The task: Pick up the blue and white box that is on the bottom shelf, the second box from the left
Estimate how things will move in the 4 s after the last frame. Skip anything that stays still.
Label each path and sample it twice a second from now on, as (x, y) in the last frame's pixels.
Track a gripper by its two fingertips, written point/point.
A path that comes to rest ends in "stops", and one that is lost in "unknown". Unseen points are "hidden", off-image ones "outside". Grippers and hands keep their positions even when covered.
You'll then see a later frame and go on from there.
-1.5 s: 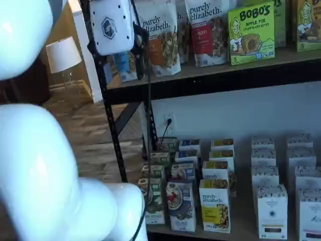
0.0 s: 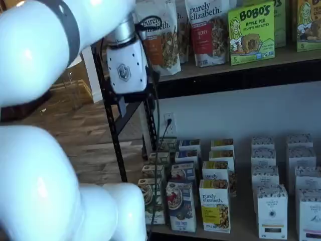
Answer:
gripper: (125, 112)/(151, 110) (129, 132)/(154, 131) (131, 153)/(155, 153) (136, 178)/(158, 178) (143, 192)/(164, 193) (148, 194)/(168, 194) (153, 192)/(171, 192) (156, 188)/(175, 187) (163, 183)/(180, 182)

